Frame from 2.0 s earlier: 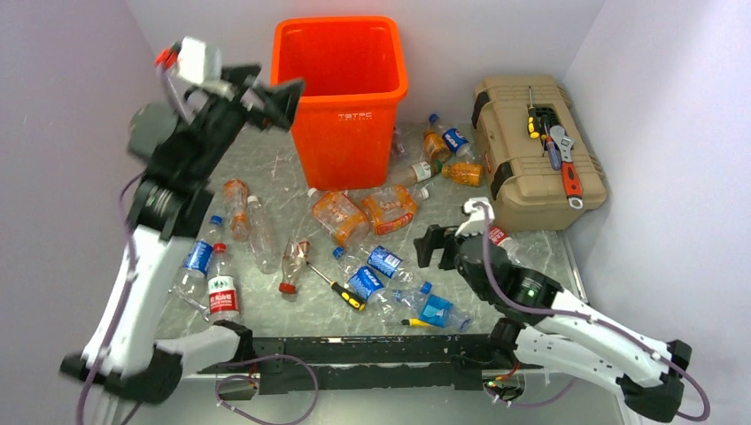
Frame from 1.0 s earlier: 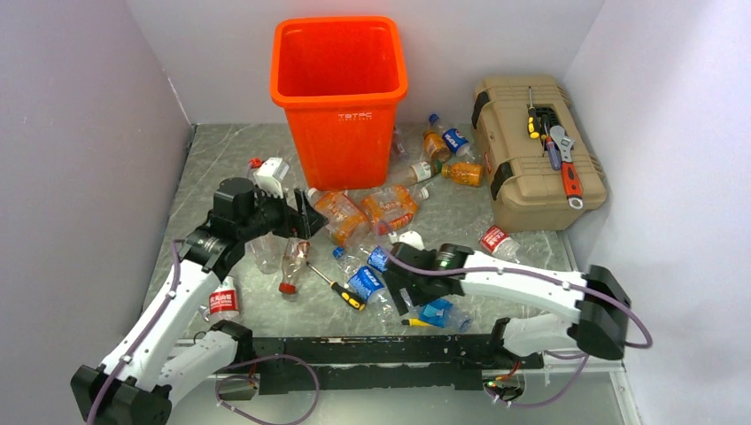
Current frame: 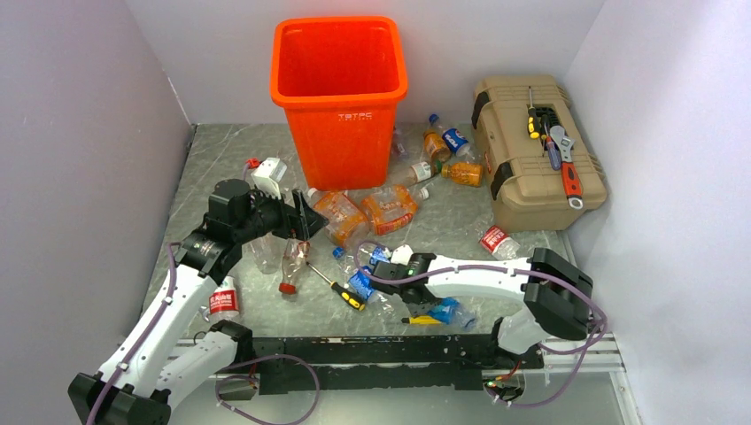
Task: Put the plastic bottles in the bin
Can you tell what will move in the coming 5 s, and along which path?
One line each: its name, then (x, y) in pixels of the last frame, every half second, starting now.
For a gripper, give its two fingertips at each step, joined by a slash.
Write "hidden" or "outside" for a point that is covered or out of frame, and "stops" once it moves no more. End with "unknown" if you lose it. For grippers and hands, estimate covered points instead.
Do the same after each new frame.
crushed bottle with light blue label: (441, 310) (435, 284) (430, 258) (419, 263) (412, 267) (410, 266) (409, 245) (383, 253) (368, 257) (362, 255) (361, 248)
clear bottle with blue label and cap: (386, 261) (388, 253) (390, 246) stops
robot's left gripper: (302, 213)/(327, 220) (301, 213)/(327, 219) (302, 215)/(327, 220) (302, 215)/(327, 220) (303, 217)/(328, 221) (304, 216)/(329, 220) (300, 215)/(327, 219) (309, 181)/(330, 196) (351, 196)/(358, 217) (352, 203)/(356, 226) (335, 201)/(344, 231)
robot's right gripper: (423, 308)/(431, 304) (425, 266)/(429, 266) (425, 246)/(430, 248) (412, 257)/(442, 263) (414, 272)/(444, 283) (414, 266)/(424, 272) (421, 248)/(422, 249) (393, 254)/(393, 253) (376, 253)/(377, 252) (373, 249)/(374, 248) (376, 246)/(377, 245)

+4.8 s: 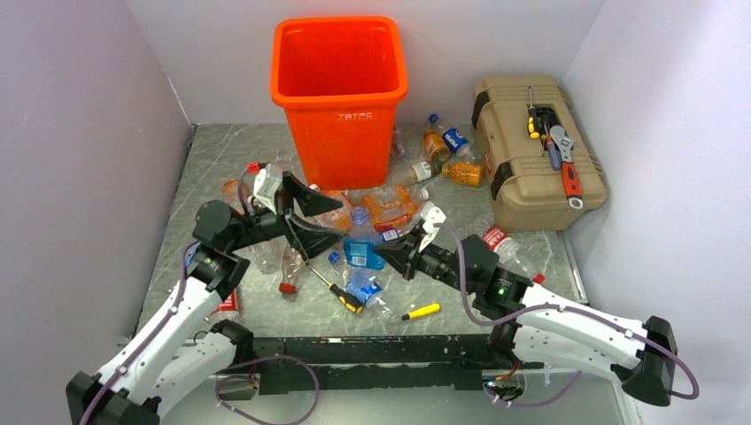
crushed bottle with light blue label: (363, 248) (356, 249) (352, 249) (335, 166) (309, 36) (313, 66) hidden hidden hidden hidden hidden
robot's left gripper: (341, 202)/(348, 232) (353, 211)/(357, 235) (359, 225)/(360, 233) (349, 189)/(354, 197) outside/(306, 2) (313, 32)/(326, 37) (287, 21)/(331, 37) (262, 155)/(301, 170) (273, 210)/(306, 218) stops
robot's right gripper: (374, 247)/(374, 246) (369, 246)/(370, 246) (363, 249)/(363, 248) (378, 248)/(404, 225) (395, 255)/(422, 241) (400, 257)/(428, 244) (405, 254)/(435, 243) (408, 248)/(441, 242) (380, 296)/(408, 279) (366, 308)/(391, 289) (375, 309)/(391, 296)

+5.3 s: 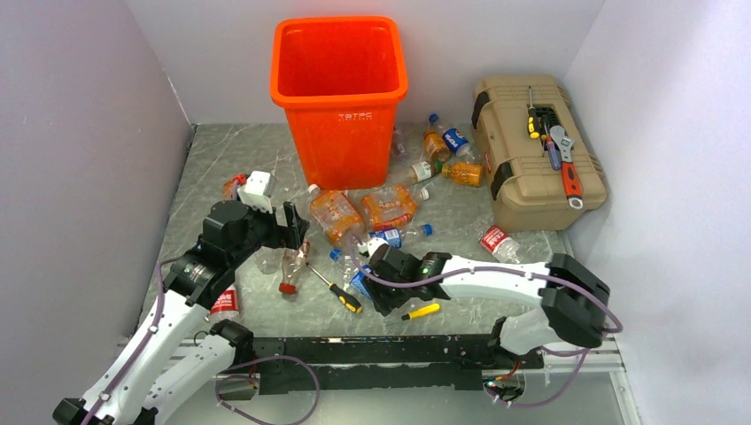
clear bottle with blue label and cap: (364, 282) (380, 233) (370, 231) (362, 235) (358, 237) (358, 239) (356, 243) (347, 221) (335, 118) (332, 59) hidden
robot's left gripper: (274, 215)/(307, 222) (271, 207)/(305, 214) (329, 192)/(346, 218) (335, 190)/(346, 219) (348, 198)/(354, 216) (351, 206)/(354, 215) (348, 209)/(351, 217) (329, 189)/(336, 198) (278, 30)/(296, 40) (323, 30)/(336, 37) (301, 32)/(342, 51)
robot's right gripper: (377, 307)/(393, 294) (387, 270)/(404, 257) (368, 268)/(381, 252) (360, 271)/(372, 254) (359, 273)/(370, 255) (355, 277)/(369, 256) (349, 280)/(370, 253) (375, 266)/(400, 243) (381, 271)/(406, 250) (393, 271)/(419, 253) (401, 265)/(430, 252)

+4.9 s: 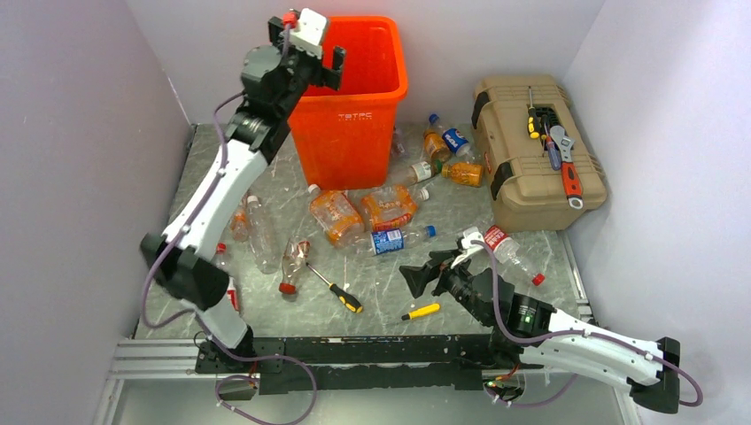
clear bottle with blue label and cap: (393, 239) (393, 239) (393, 239) (393, 239) (390, 238) (395, 245) (401, 241) (381, 270) (374, 269) (372, 260) (374, 255)
robot's left gripper: (305, 33)/(344, 52) (242, 128)/(286, 138) (278, 202)/(312, 209) (282, 205)/(314, 213) (283, 205)/(315, 214) (283, 205)/(315, 213) (289, 205)/(320, 216) (354, 210)/(366, 225) (367, 227)/(375, 245) (372, 238)/(376, 249) (373, 236)/(376, 248)
robot's right gripper: (401, 266)/(429, 252) (387, 261)/(418, 248) (415, 230)/(442, 242) (397, 237)/(413, 260) (380, 228)/(388, 250) (387, 242)/(393, 253) (394, 250)/(405, 249) (377, 287)/(385, 275) (371, 283)/(378, 271) (369, 274)/(376, 261) (364, 283)/(379, 255)

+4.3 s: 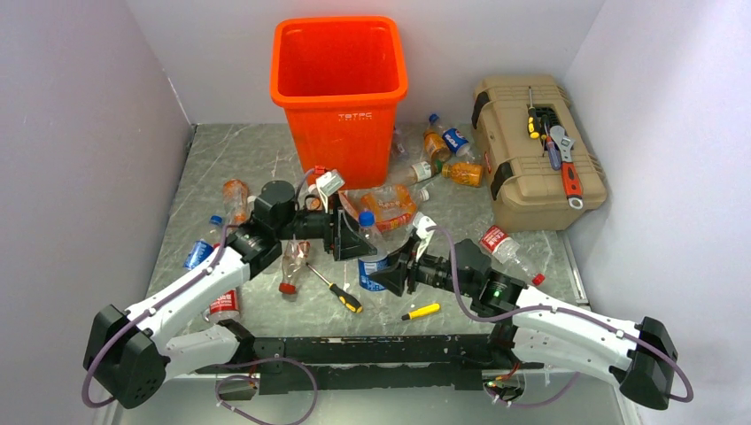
clear bottle with blue label and cap: (372, 262) (373, 257) (375, 252) (376, 248) (378, 248) (370, 213) (357, 146) hidden hidden hidden hidden
robot's left gripper: (370, 235)/(376, 250) (373, 237)/(377, 249) (374, 230)/(374, 244) (363, 206)/(370, 228) (376, 203)/(379, 210) (374, 199)/(378, 206) (320, 26)/(334, 37) (364, 28)/(375, 34) (350, 22)/(383, 41) (284, 98)/(325, 121) (300, 200)/(330, 219)
robot's right gripper: (369, 274)/(376, 262) (363, 282)/(379, 254) (364, 286)/(377, 262) (367, 282)/(374, 266) (368, 281)/(376, 266) (368, 281)/(385, 256) (405, 258)/(429, 240) (407, 263)/(432, 250) (416, 257)/(444, 248) (444, 237)/(477, 244) (449, 234)/(483, 245)

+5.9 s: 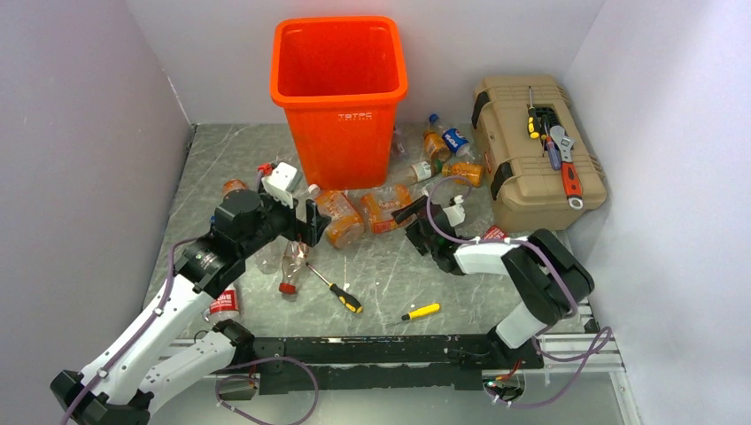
large crushed bottle with orange label: (391, 208) (388, 208) (393, 219) (388, 246) (373, 284) (366, 288) (365, 283) (364, 277) (364, 272) stops
robot's left gripper: (298, 201)/(329, 217) (298, 201)/(329, 217) (299, 201)/(330, 217) (331, 209)/(351, 234) (364, 224)/(369, 248) (367, 229)/(368, 249) (367, 236)/(368, 243) (367, 235)/(368, 242) (365, 227)/(366, 241) (370, 222)/(372, 233) (375, 223)/(376, 229)
robot's right gripper: (394, 213)/(410, 234) (392, 211)/(398, 222) (408, 219)/(416, 225) (400, 249)/(407, 243) (385, 281)/(389, 271) (379, 278)/(384, 268) (380, 269)/(385, 260) (374, 279)/(388, 254) (370, 280)/(373, 270) (371, 275)/(376, 265) (367, 282)/(380, 259)

